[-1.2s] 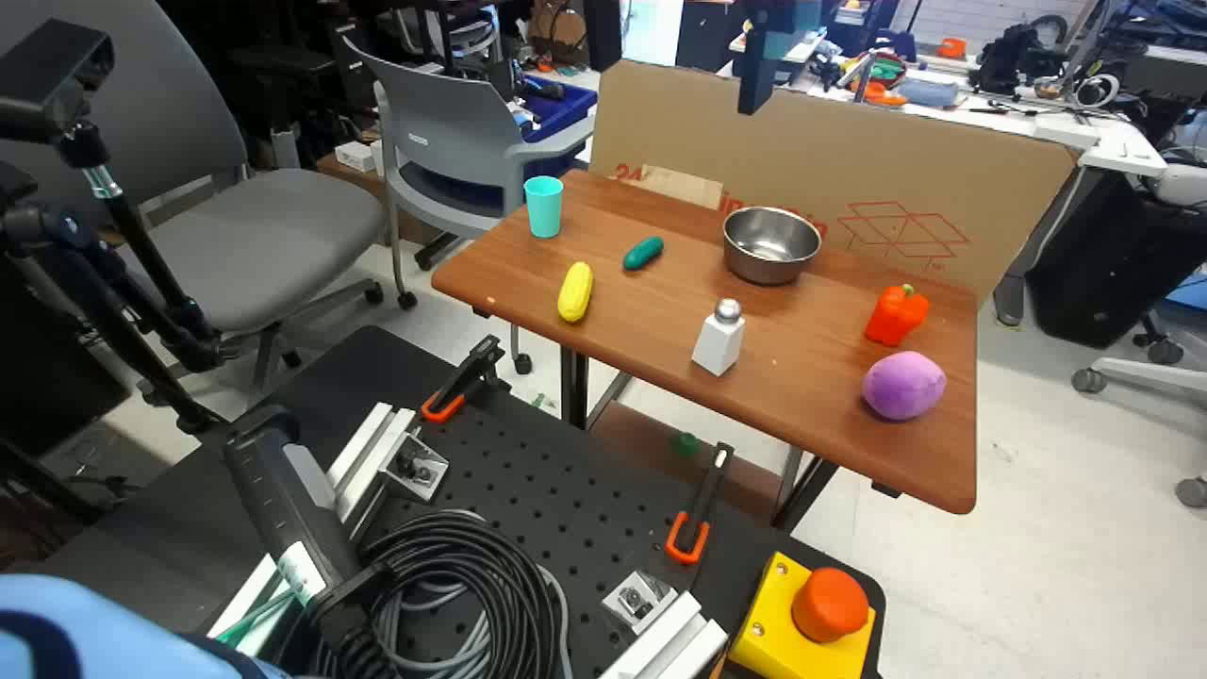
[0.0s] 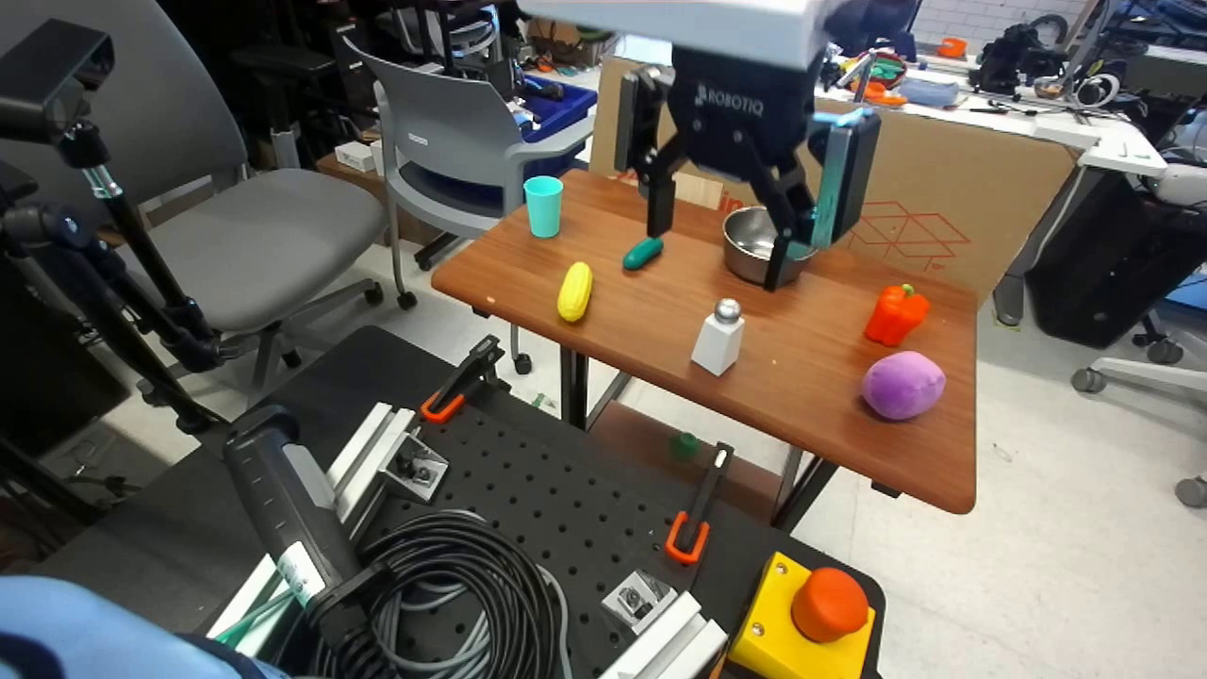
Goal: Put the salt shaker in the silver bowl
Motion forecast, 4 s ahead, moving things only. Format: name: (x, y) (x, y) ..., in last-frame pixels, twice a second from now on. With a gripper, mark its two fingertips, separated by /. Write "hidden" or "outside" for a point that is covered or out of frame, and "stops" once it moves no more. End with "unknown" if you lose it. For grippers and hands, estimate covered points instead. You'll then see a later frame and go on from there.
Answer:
white salt shaker: (719, 339) (719, 339) (717, 336) (723, 312) (738, 278) (750, 257) (761, 236) (768, 224) (768, 224)
gripper: (772, 282)/(664, 236) (767, 368)/(683, 324) (751, 367)/(695, 340) (731, 345)/(699, 331) (772, 286)/(739, 273) (810, 232)/(779, 221) (793, 254)/(766, 243) (778, 250)/(751, 240) (804, 221)/(745, 203)

